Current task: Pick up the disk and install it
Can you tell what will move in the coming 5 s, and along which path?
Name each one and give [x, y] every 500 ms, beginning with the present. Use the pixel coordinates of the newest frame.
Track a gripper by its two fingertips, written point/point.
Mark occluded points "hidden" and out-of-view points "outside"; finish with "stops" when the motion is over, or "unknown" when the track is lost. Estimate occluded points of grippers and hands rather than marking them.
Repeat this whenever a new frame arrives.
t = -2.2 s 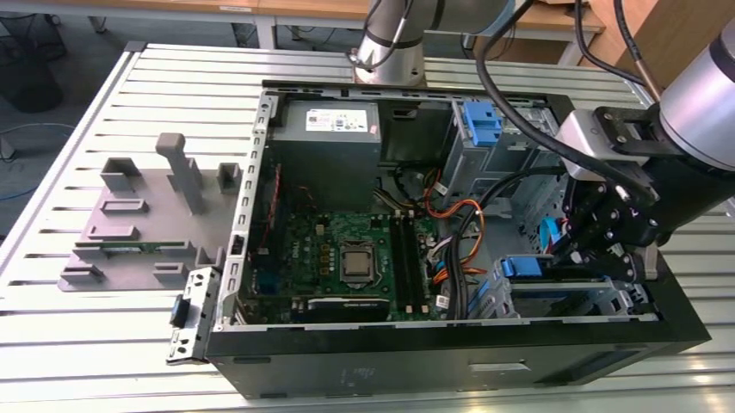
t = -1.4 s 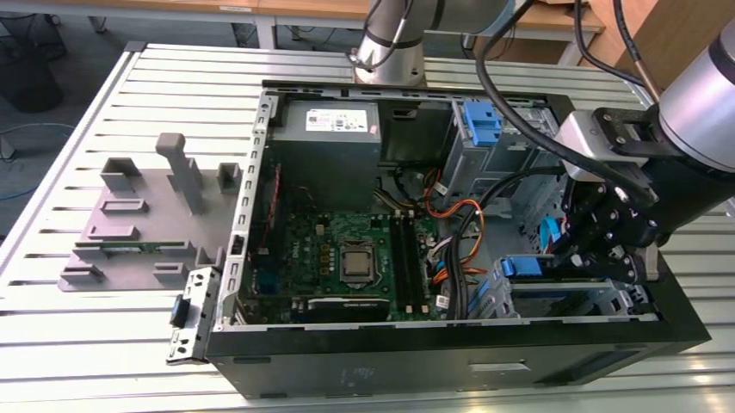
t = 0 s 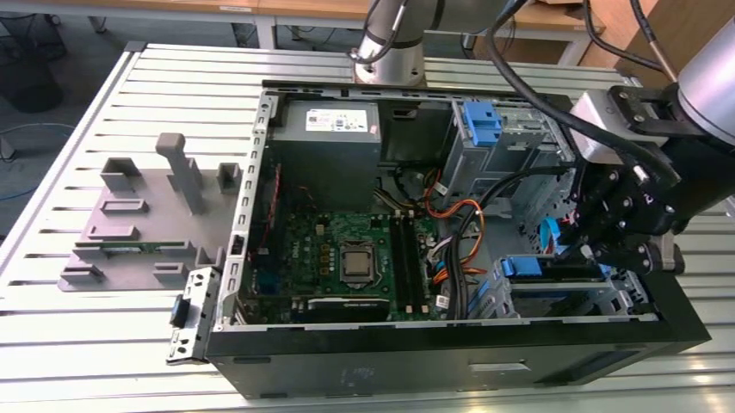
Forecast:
black robot gripper: [558, 241]/[563, 256] [564, 240]/[569, 255] [570, 239]/[575, 254] [576, 238]/[582, 253] [582, 238]/[588, 251] [583, 237]/[589, 251] [583, 237]/[589, 251] [584, 236]/[590, 249] [581, 227]/[587, 241] [578, 220]/[584, 233] [576, 215]/[582, 228]

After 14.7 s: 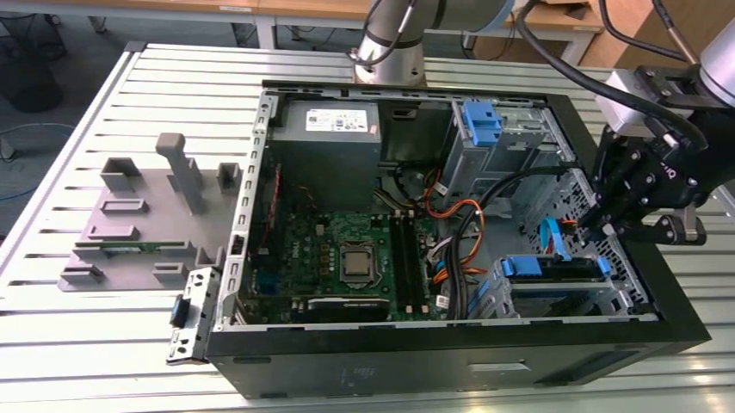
black robot gripper: [578, 223]/[583, 236] [584, 223]/[590, 236] [588, 223]/[594, 235] [584, 225]/[589, 237] [580, 227]/[585, 238] [576, 228]/[580, 240] [573, 231]/[577, 241] [573, 234]/[577, 243] [573, 237]/[576, 244] stops

